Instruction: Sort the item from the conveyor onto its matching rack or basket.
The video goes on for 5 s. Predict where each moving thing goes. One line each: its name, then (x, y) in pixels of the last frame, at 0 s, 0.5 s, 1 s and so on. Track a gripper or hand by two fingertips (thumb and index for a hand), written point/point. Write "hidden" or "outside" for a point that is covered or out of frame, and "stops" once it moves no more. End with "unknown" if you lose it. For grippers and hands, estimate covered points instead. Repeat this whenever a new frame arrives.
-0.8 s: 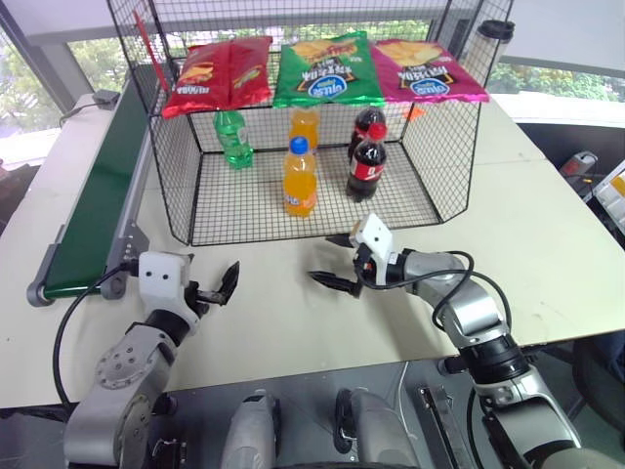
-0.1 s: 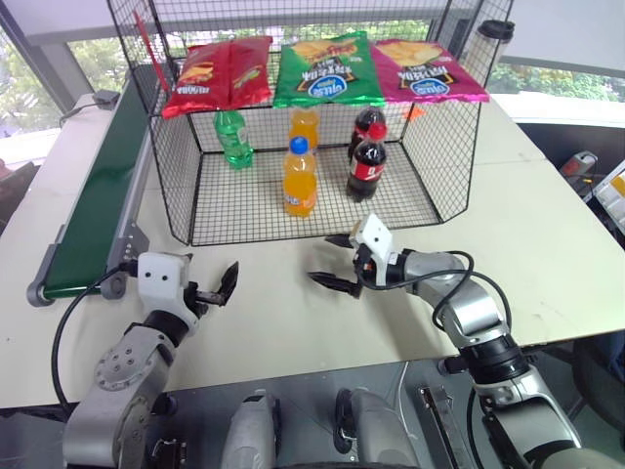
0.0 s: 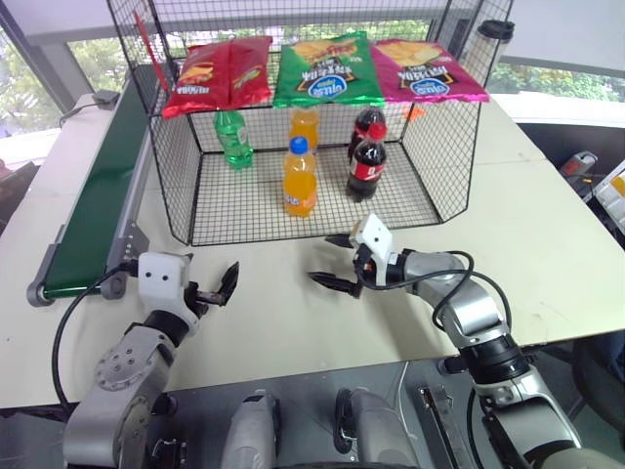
green soda bottle with yellow cap: hidden hidden (107, 75) (109, 89) (102, 116) (86, 153) (66, 196) (45, 238) (42, 228) (115, 200) (198, 178)
left gripper: (192, 254)/(238, 261) (193, 254)/(239, 261) (193, 255)/(239, 262) (190, 254)/(237, 261) (136, 251)/(194, 252) (71, 252)/(135, 249) (49, 250)/(110, 245) (47, 243)/(102, 237) (47, 234)/(100, 228) (115, 211)/(168, 207) (190, 192)/(235, 191)
right gripper: (308, 274)/(323, 237) (308, 274)/(324, 237) (307, 274)/(324, 237) (307, 274)/(324, 237) (305, 275)/(322, 238) (304, 276)/(320, 239) (299, 279)/(313, 240) (294, 284)/(304, 240) (294, 280)/(305, 236) (301, 276)/(314, 235) (308, 270)/(324, 233)
human hand: outside outside (96, 66)/(122, 69) (63, 63)/(93, 73) outside outside outside outside outside outside outside

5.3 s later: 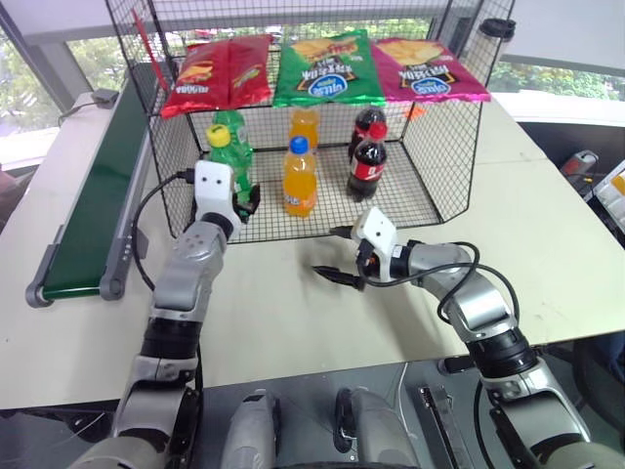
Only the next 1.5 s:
green soda bottle with yellow cap: (231, 171) (240, 185) (237, 190) (237, 190)
left gripper: (220, 186)/(258, 185) (221, 180)/(265, 182) (207, 180)/(253, 178) (193, 217)/(243, 216)

